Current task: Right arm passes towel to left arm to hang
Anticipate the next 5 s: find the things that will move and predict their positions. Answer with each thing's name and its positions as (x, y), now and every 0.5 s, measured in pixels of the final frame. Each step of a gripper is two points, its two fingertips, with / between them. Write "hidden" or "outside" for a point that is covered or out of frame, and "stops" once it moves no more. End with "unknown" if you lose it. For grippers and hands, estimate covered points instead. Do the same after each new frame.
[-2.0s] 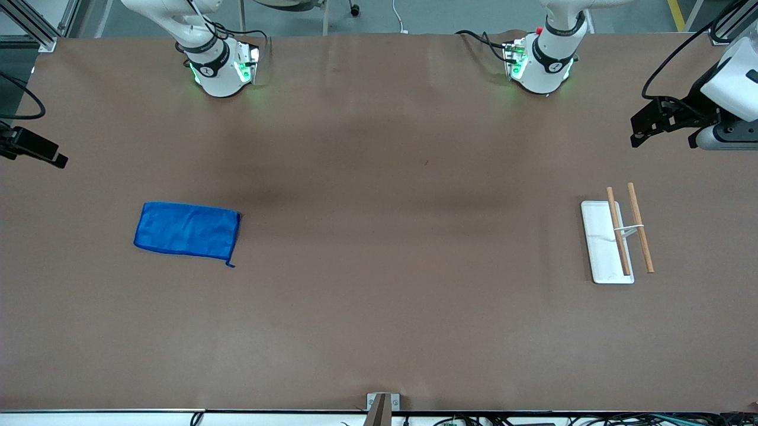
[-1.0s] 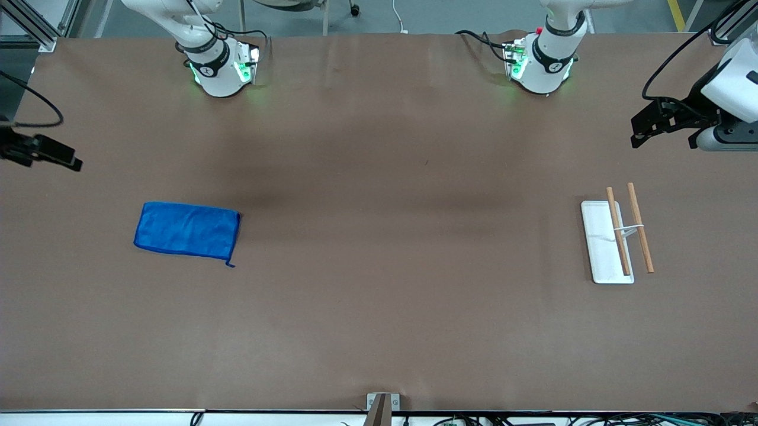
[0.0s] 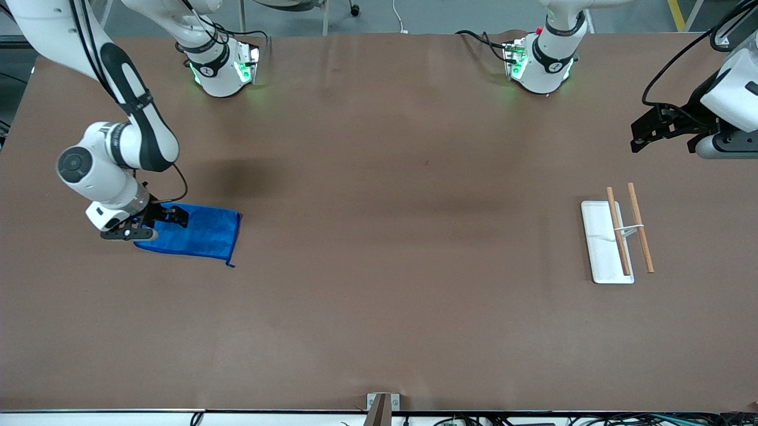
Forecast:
blue towel: (187, 230) (188, 230) (190, 231) (195, 229) (247, 222) (299, 215) (360, 204) (408, 198) (423, 195) stops
robot's left gripper: (634, 149)/(686, 149) (633, 149)/(684, 149) (633, 149)/(685, 149) (632, 151)/(684, 151) (602, 152)/(647, 157) (523, 197)/(550, 204) (482, 212)/(487, 218) (445, 193)/(438, 199) (445, 197)/(432, 200) (443, 203)/(429, 207) (439, 210)/(433, 212)
robot's right gripper: (153, 225)/(183, 224) (166, 226)/(190, 225) (178, 226)/(183, 226) (165, 219)/(167, 219) (185, 219)/(188, 219) (286, 207)/(288, 206) (349, 186)/(351, 185) (404, 191)/(406, 191) (421, 184)/(422, 183) stops

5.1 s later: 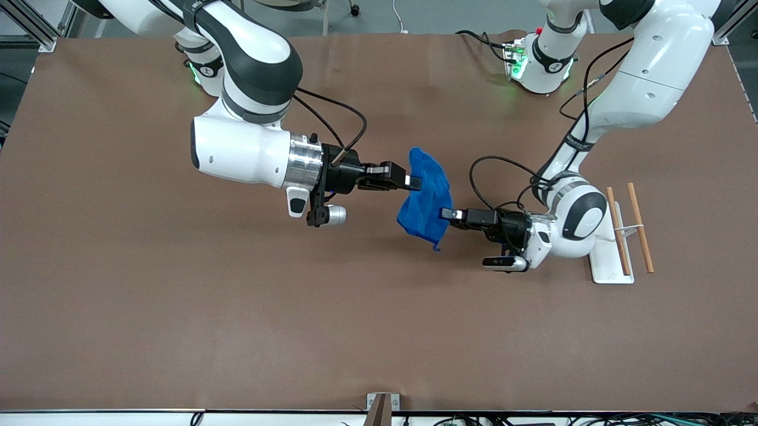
blue towel: (426, 199) (432, 214) (473, 241) (504, 230) (580, 235) (620, 231) (636, 230) (633, 230) (623, 230) stops
robot's left gripper: (441, 213)/(438, 213) (454, 226)/(453, 226) (478, 237)/(478, 237) (531, 228)/(531, 228) (597, 224)/(597, 224) (663, 219)/(664, 219) (699, 220)/(700, 219) (693, 225)/(697, 225) (702, 234)/(729, 230) (718, 241)/outside (711, 203)/outside
robot's right gripper: (420, 185)/(421, 185) (417, 183)/(425, 180) (331, 204)/(361, 195) (203, 223)/(241, 222) (81, 194)/(124, 201) (16, 155)/(62, 162) (23, 157)/(70, 164) (15, 154)/(63, 162) stops

